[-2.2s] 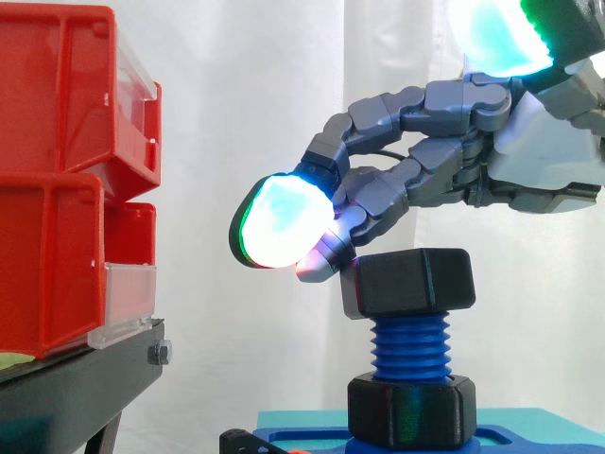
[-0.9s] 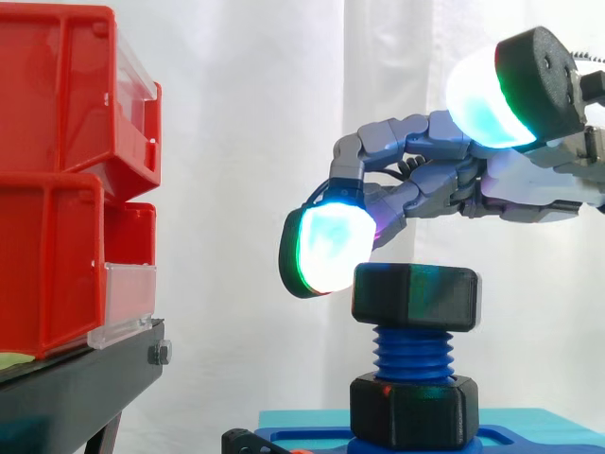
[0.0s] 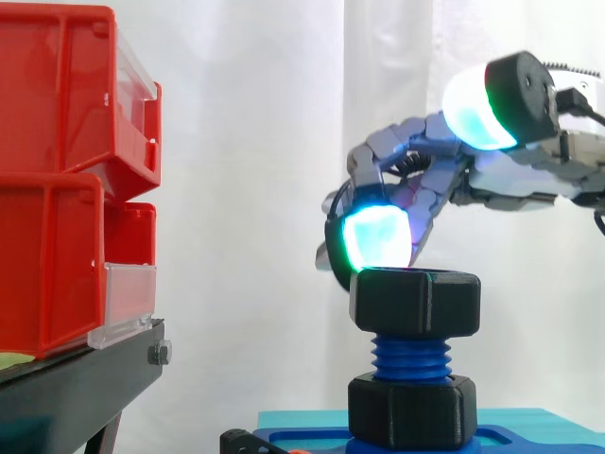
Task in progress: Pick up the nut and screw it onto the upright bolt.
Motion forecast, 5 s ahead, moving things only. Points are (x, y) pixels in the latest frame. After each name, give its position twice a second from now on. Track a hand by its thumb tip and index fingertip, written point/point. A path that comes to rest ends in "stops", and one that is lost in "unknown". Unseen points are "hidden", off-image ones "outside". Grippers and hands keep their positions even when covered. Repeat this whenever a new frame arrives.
five-fingered robot hand: (458, 100)/(379, 284) (450, 77)/(345, 266) (442, 53)/(310, 249) (437, 35)/(284, 237) (439, 46)/(293, 255) (434, 82)/(311, 285) (429, 95)/(332, 285) (427, 157)/(369, 319) (429, 175)/(397, 321) (424, 132)/(364, 283) (420, 71)/(285, 242)

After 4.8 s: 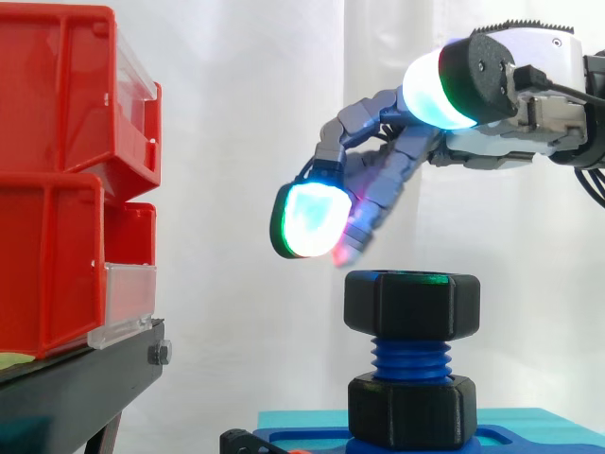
five-fingered robot hand: (420, 85)/(307, 253) (421, 50)/(251, 226) (454, 71)/(269, 269) (475, 115)/(291, 311) (475, 156)/(325, 336) (470, 166)/(373, 336) (465, 137)/(379, 314) (460, 89)/(354, 285) (454, 41)/(328, 256) (443, 40)/(303, 256) (436, 60)/(288, 271)

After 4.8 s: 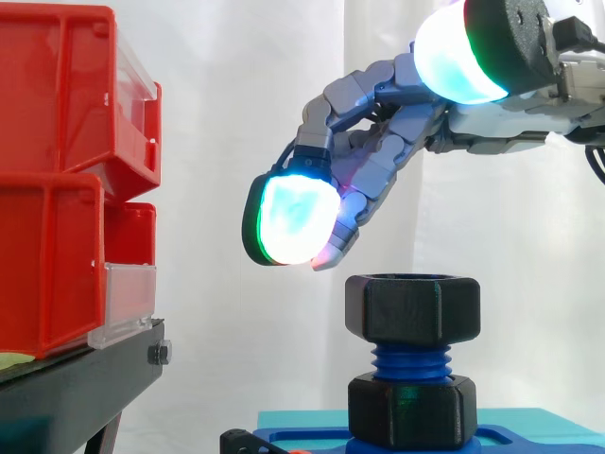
five-fingered robot hand: (435, 47)/(287, 260) (437, 78)/(288, 288) (442, 109)/(300, 309) (450, 142)/(331, 319) (452, 146)/(364, 303) (444, 108)/(369, 261) (436, 68)/(326, 246) (441, 61)/(310, 267) (450, 75)/(316, 285) (452, 101)/(342, 292) (451, 137)/(377, 297)

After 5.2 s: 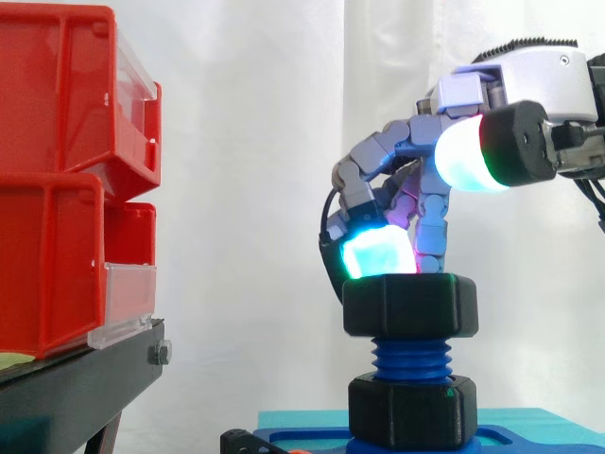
five-fingered robot hand: (451, 151)/(391, 299) (449, 132)/(416, 269) (438, 65)/(340, 228) (442, 62)/(311, 247) (451, 82)/(303, 279) (456, 107)/(322, 293) (450, 122)/(351, 288) (443, 122)/(378, 278) (437, 109)/(398, 263) (426, 65)/(345, 229) (426, 52)/(293, 239)

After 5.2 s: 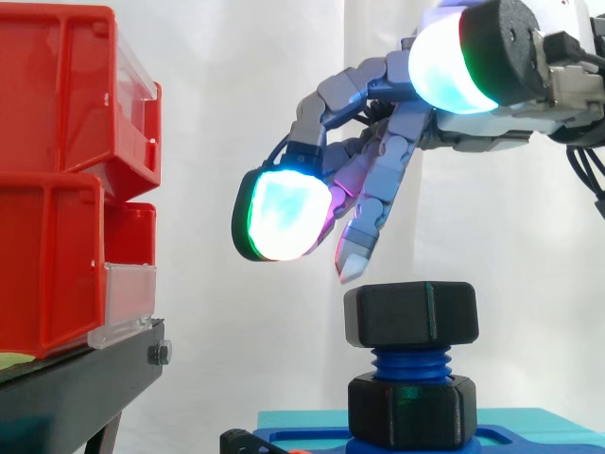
five-fingered robot hand: (429, 58)/(278, 256) (432, 74)/(268, 270) (429, 110)/(289, 293) (430, 138)/(325, 307) (431, 143)/(359, 300) (427, 108)/(367, 269) (413, 34)/(313, 208) (413, 52)/(272, 237) (419, 73)/(265, 264) (424, 103)/(273, 285) (424, 112)/(292, 286)

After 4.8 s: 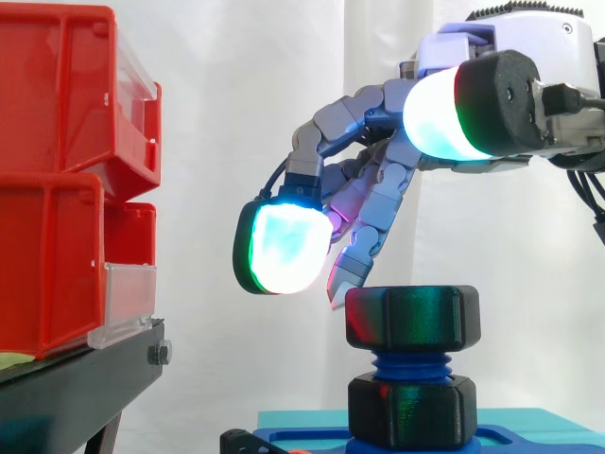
five-fingered robot hand: (423, 110)/(281, 289) (425, 117)/(309, 280) (426, 124)/(337, 270) (425, 122)/(331, 265) (422, 107)/(275, 267) (423, 96)/(228, 271) (440, 134)/(266, 320) (452, 151)/(302, 342) (455, 175)/(330, 342) (453, 200)/(355, 332) (456, 203)/(393, 327)

